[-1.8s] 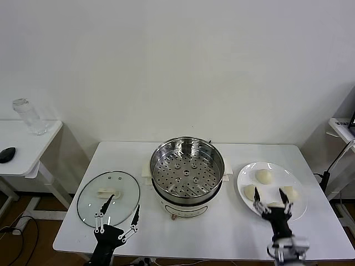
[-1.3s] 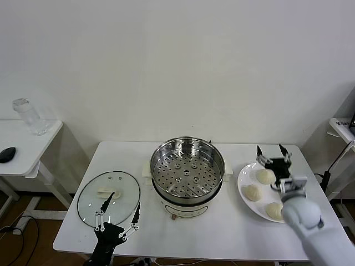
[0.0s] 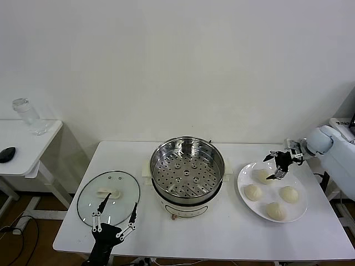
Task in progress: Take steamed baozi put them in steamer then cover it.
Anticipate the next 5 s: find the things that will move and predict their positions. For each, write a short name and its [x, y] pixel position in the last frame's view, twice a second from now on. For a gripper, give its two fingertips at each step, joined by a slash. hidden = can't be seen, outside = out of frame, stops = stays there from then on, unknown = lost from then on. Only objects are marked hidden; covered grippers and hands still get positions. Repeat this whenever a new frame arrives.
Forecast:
white baozi: [265, 176] [265, 176] [265, 176] [251, 160] [237, 144] [223, 138] [208, 146] [193, 154] [183, 158] stops
robot's left gripper: [109, 194]/[136, 203] [108, 194]/[135, 203] [106, 194]/[134, 203] [105, 193]/[133, 202] [105, 192]/[133, 201] [105, 193]/[133, 202] [102, 192]/[130, 200] stops
robot's right gripper: [268, 163]/[271, 181] [266, 167]/[271, 184] [264, 169]/[270, 184] [264, 166]/[270, 180] [241, 139]/[252, 152] [199, 134]/[216, 142] [183, 150]/[200, 154] [178, 157]/[195, 159] [176, 156]/[196, 159] [211, 136]/[226, 151] [249, 157]/[258, 175]

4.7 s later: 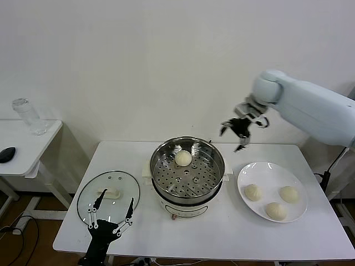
white baozi: [253, 192] [253, 192] [253, 192] [253, 192] [252, 185] [238, 156] [205, 150] [190, 157] [179, 167] [169, 177] [169, 177]
robot's right gripper: [234, 139]/[246, 156] [252, 168]/[261, 186] [254, 180]/[261, 198] [251, 184]/[258, 200] [251, 177]/[257, 192] [234, 144]/[242, 158] [197, 143]/[206, 157] [175, 159]/[182, 173] [168, 167]/[175, 182] [167, 165]/[177, 184] [210, 148]/[221, 167]

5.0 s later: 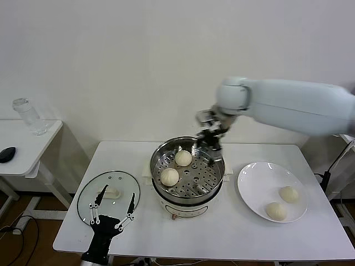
white baozi: [276, 211] [276, 211] [276, 211] [276, 211] [270, 201] [255, 177] [241, 154] [203, 158] [196, 177] [195, 185] [195, 186]
robot's left gripper: [106, 186]/[134, 194] [104, 186]/[132, 194] [101, 186]/[129, 195] [98, 186]/[127, 194] [97, 186]/[125, 194] stops
robot's right gripper: [210, 148]/[221, 167] [265, 170]/[277, 189] [276, 193]/[288, 213] [274, 200]/[285, 220] [273, 203]/[283, 220] [268, 188]/[278, 204] [230, 145]/[243, 158] [193, 160]/[211, 166] [188, 178]/[206, 179] [187, 187]/[206, 185] [185, 188]/[207, 185]

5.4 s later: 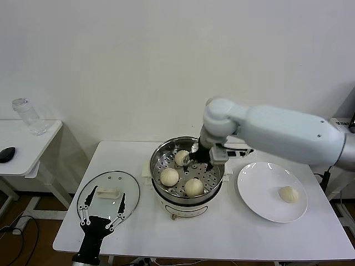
white baozi: [289, 194] [289, 194] [289, 194] [289, 194] [288, 194] [288, 191] [272, 167] [239, 146] [213, 154] [208, 162] [206, 167]
robot's right gripper: [187, 167]/[210, 169] [241, 137]/[255, 155] [285, 162]/[293, 182] [292, 181]/[298, 200] [290, 185]/[295, 204] [289, 186]/[293, 200] [274, 161]/[279, 175] [233, 138]/[241, 153] [209, 148]/[218, 162] [205, 157]/[215, 170] [202, 160]/[213, 174]

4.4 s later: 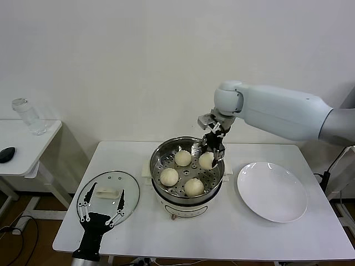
white baozi: [208, 161] [206, 167] stops
robot's left gripper: [94, 183]/[123, 190] [94, 183]/[123, 190] [93, 182]/[123, 189] [90, 177]/[120, 184] [83, 169]/[113, 177] [83, 173]/[105, 183] [93, 187]/[104, 199] [97, 190]/[105, 201] [101, 186]/[107, 196] [104, 180]/[110, 191] [105, 176]/[111, 187]
robot's right gripper: [206, 155]/[215, 168] [203, 160]/[213, 174] [198, 156]/[210, 172] [186, 126]/[190, 149] [227, 86]/[208, 104] [275, 119]/[251, 124] [288, 156]/[263, 156] [285, 168]/[261, 167] [284, 173]/[260, 172] stops

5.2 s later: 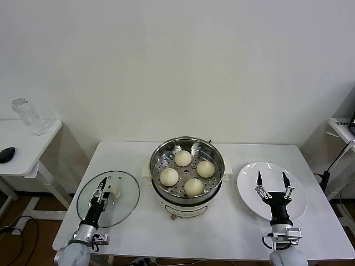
glass lid with white handle: [109, 199] [108, 199] [99, 187] [102, 158] [150, 153] [170, 157] [182, 160] [186, 162] [186, 164] stops
robot's left gripper: [106, 177]/[110, 186] [109, 183]/[110, 186] [98, 174]/[99, 176] [93, 138]/[95, 140] [142, 133]/[144, 135] [171, 136]/[172, 139] [181, 140]/[182, 143] [187, 142]/[187, 144] [189, 145]/[189, 147] [189, 146]/[189, 148] [189, 148]/[189, 150]

